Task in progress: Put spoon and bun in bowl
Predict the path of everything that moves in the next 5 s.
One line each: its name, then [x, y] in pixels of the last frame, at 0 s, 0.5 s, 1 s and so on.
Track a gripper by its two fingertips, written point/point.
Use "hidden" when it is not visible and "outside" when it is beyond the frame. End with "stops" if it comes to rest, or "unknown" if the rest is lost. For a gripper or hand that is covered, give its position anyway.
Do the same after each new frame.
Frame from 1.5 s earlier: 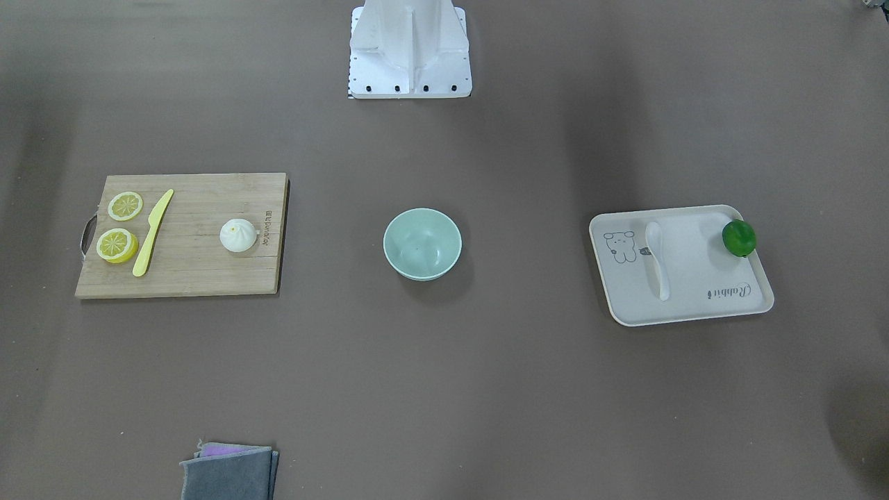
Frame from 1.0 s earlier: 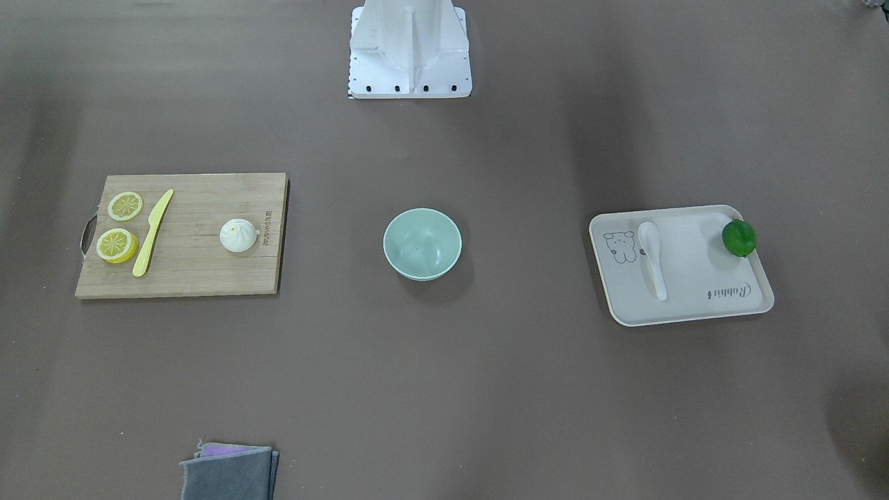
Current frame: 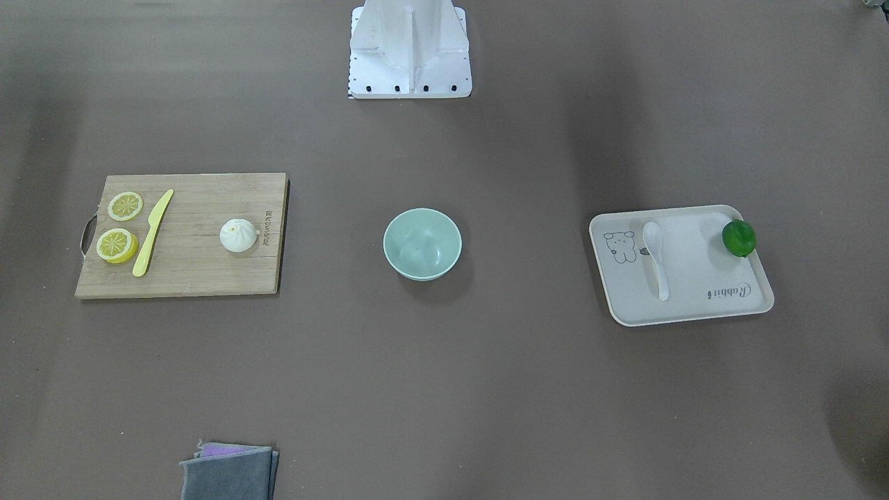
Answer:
white spoon: [656, 258] [656, 258] [656, 258] [656, 258] [656, 258] [656, 258] [656, 258] [656, 258] [656, 258] [639, 255] [581, 251]
robot's left gripper: outside outside outside outside/[842, 155] [785, 209]/[739, 207] [717, 268]/[670, 267] [689, 278]/[649, 277] [664, 272]/[638, 270] [657, 269]/[652, 268] [643, 265]/[640, 265] [569, 260]/[565, 260]
robot's right gripper: outside outside outside [16, 173]/outside [145, 188]/[93, 197] [198, 190]/[153, 199] [212, 190]/[167, 199] [216, 191]/[171, 199] [220, 191]/[174, 199] [221, 193]/[175, 200] [227, 208]/[181, 215]

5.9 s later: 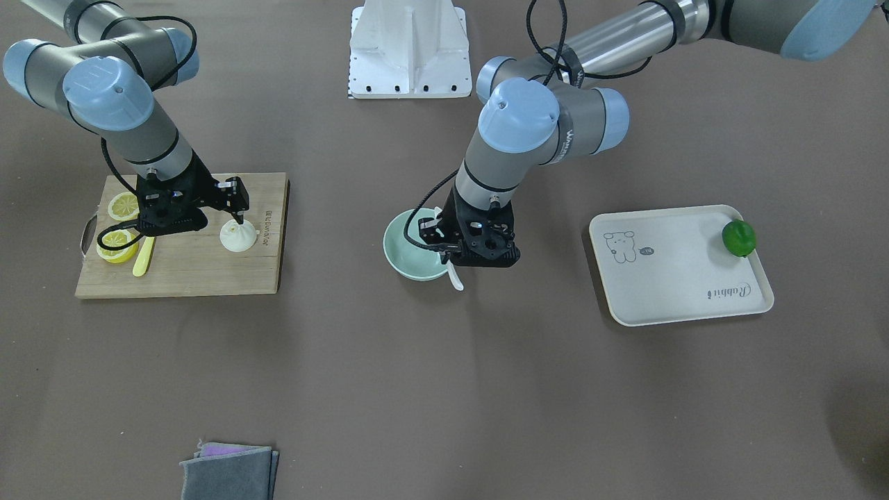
white spoon: [447, 250] [442, 254] [436, 258] stops
white steamed bun: [239, 235] [239, 235] [239, 235] [245, 235] [276, 234] [348, 222] [404, 219] [413, 232] stops
robot's left gripper: [449, 260]/[445, 260] [442, 267]/[428, 267] [463, 262]/[412, 260] [476, 258]/[424, 255] [544, 243]/[493, 237] [671, 231]/[621, 218] [721, 232]/[669, 217] [737, 232]/[685, 217] [831, 228]/[774, 212] outside outside
robot's right gripper: [240, 221]/[200, 227] [247, 220]/[209, 226] [248, 221]/[220, 226] [239, 225]/[234, 225] [268, 222]/[264, 223] [367, 201]/[364, 202] [414, 206]/[410, 207] [410, 209]/[366, 213] [230, 221]/[172, 231] outside outside

